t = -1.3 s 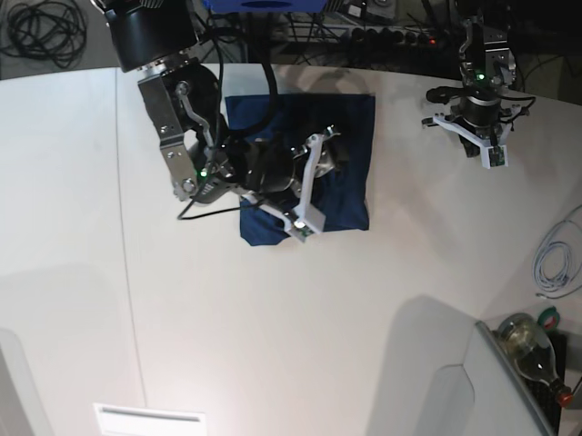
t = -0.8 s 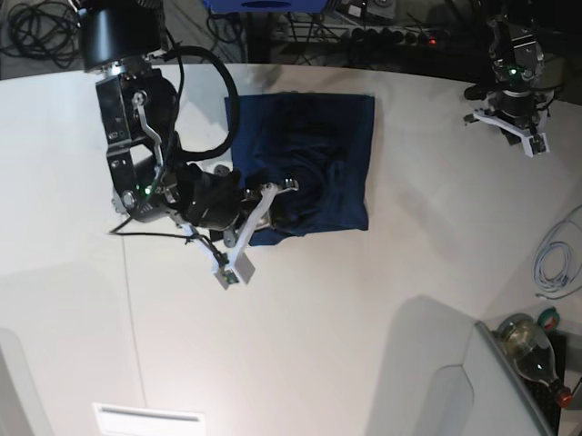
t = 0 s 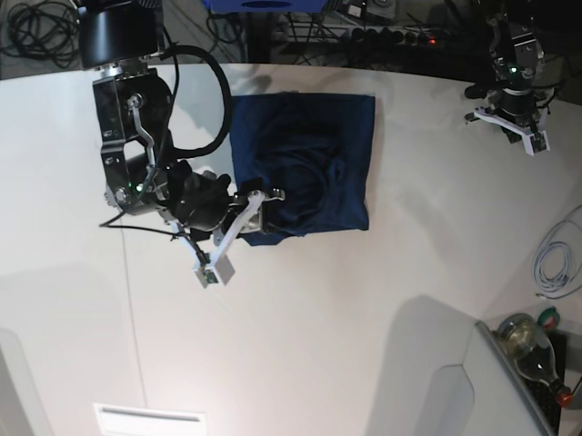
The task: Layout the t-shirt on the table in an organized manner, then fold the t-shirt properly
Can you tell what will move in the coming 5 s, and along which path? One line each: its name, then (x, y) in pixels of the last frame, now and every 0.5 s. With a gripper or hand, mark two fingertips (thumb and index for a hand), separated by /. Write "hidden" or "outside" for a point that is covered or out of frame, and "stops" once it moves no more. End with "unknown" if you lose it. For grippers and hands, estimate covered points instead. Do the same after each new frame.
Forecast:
robot's left gripper: (513, 138)/(513, 138) (512, 134)/(511, 134) (512, 135)/(512, 136) (512, 134)/(512, 134) (512, 133)/(511, 133) (511, 119)/(511, 119) (510, 123)/(510, 123) (511, 121)/(511, 122) (511, 121)/(511, 121) (511, 122)/(511, 122) (513, 127)/(512, 127)
robot's right gripper: (273, 233)/(248, 236) (271, 228)/(247, 230) (287, 217)/(278, 218) (335, 212)/(333, 212) (367, 229)/(365, 230) (311, 211)/(281, 221) (285, 191)/(252, 197) (298, 172)/(278, 177) (317, 162)/(315, 162) (363, 135)/(362, 136) (387, 120)/(368, 137)

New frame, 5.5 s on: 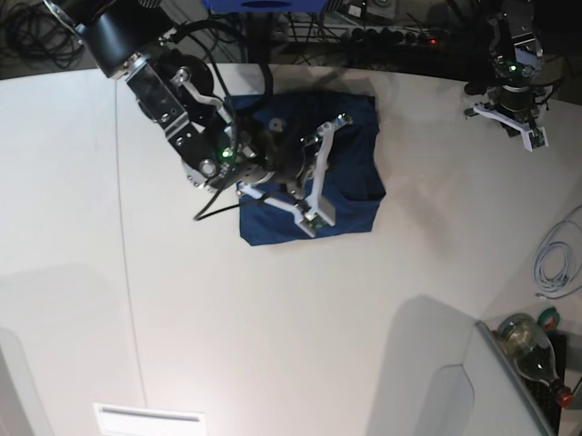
navy blue t-shirt: (305, 166) (305, 164) (305, 164) (305, 164) (305, 164) (305, 166) (311, 168) (306, 172) (275, 178) (264, 184) (253, 191)
robot's left gripper: (512, 132)/(512, 132) (509, 133)/(508, 133) (474, 170)/(474, 170) (424, 170)/(390, 175) (401, 155)/(359, 159) (364, 164)/(323, 165) (348, 164)/(340, 165) (355, 208)/(347, 202) (276, 224)/(276, 214) (254, 226)/(255, 215) (250, 228)/(252, 214)
robot's right gripper: (328, 173)/(328, 173) (359, 118)/(359, 118) (342, 180)/(342, 180) (249, 215)/(249, 215) (251, 207)/(251, 207) (240, 208)/(239, 208) (194, 213)/(194, 213) (115, 231)/(114, 231) (116, 217)/(116, 217) (116, 208)/(116, 208) (115, 209)/(115, 209)

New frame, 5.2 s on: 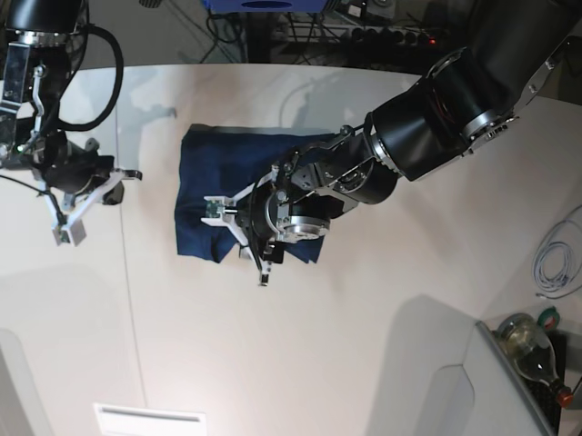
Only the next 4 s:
navy blue t-shirt: (252, 194) (251, 181) stops
human hand: outside outside outside outside outside outside (53, 73)/(44, 80) (42, 73)/(32, 81) (25, 73)/(13, 82)
robot's left gripper: (250, 238)/(253, 215) (239, 236)/(246, 209) (228, 283)/(237, 235) (315, 231)/(315, 230) (363, 77)/(363, 77) outside outside outside outside
robot's right gripper: (117, 205)/(116, 205) (118, 200)/(118, 200) (117, 200)/(117, 200) (106, 176)/(106, 176) (107, 51)/(107, 51) outside outside outside outside

